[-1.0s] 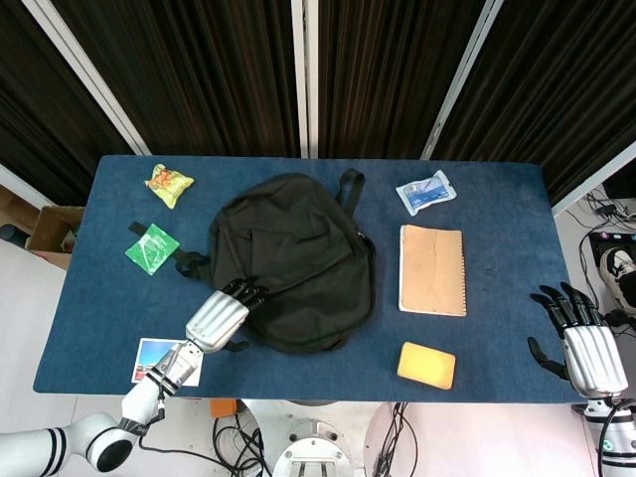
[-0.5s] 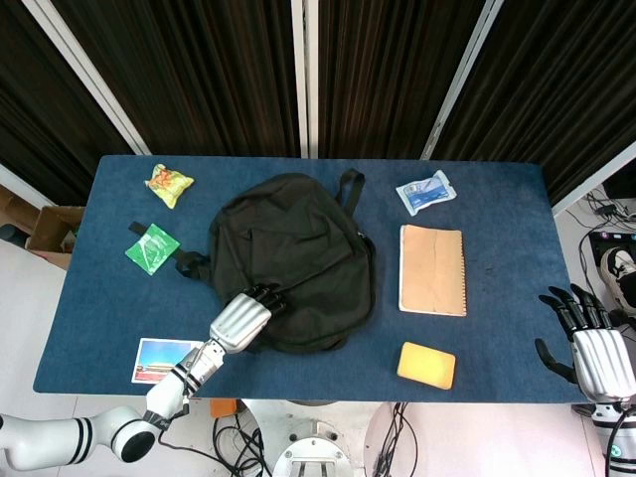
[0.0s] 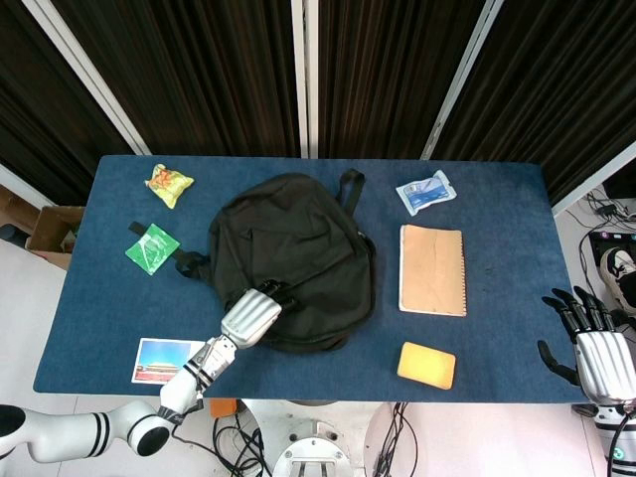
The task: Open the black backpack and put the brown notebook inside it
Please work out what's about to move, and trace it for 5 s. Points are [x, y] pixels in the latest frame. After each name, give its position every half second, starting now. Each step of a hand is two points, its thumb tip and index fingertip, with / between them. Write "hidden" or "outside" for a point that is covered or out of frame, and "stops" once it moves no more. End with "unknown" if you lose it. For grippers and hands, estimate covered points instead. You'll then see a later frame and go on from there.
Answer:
brown spiral notebook: [432, 270] [432, 270] [432, 270] [431, 270] [422, 269] [411, 266] [406, 263] [398, 255] [393, 250] [397, 254] [418, 266]
left robot hand: [281, 329]/[296, 302] [288, 313]/[295, 282] [264, 283]/[271, 262] [256, 278]/[261, 260] [256, 279]/[261, 261] [255, 279]/[258, 262] [255, 281]/[259, 263] [255, 281]/[259, 263] [254, 280]/[258, 262] stops
right robot hand: [540, 342]/[542, 298] [530, 339]/[529, 296] [514, 300]/[500, 260] [478, 290]/[461, 252] [449, 291]/[429, 255] [429, 295]/[405, 262] [421, 291]/[397, 259] [408, 283]/[385, 251] [399, 277]/[382, 253] [402, 280]/[391, 262] [419, 287]/[412, 271]

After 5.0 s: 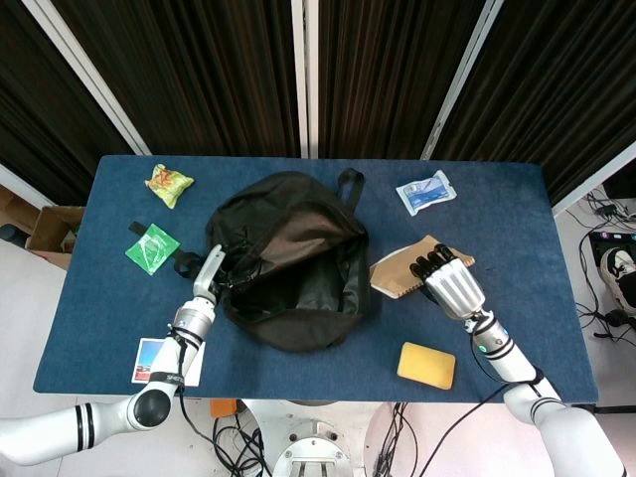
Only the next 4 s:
brown spiral notebook: [418, 266] [401, 290] [327, 296] [310, 265] [309, 268] [309, 271] [311, 273] hidden hidden
left robot hand: [255, 276]/[258, 257] [255, 268]/[258, 250] [254, 268]/[258, 250] [255, 276]/[255, 252] [253, 273]/[255, 254] [251, 275]/[253, 255] [246, 301]/[257, 265] [227, 335]/[245, 278] [139, 289]/[138, 236]
right robot hand: [419, 287]/[412, 271] [428, 320]/[410, 308] [343, 318]/[325, 309] [311, 289]/[297, 277] [313, 288]/[292, 264] [358, 306]/[333, 268] [461, 330]/[450, 283] [533, 331]/[545, 271] [546, 333]/[562, 268]

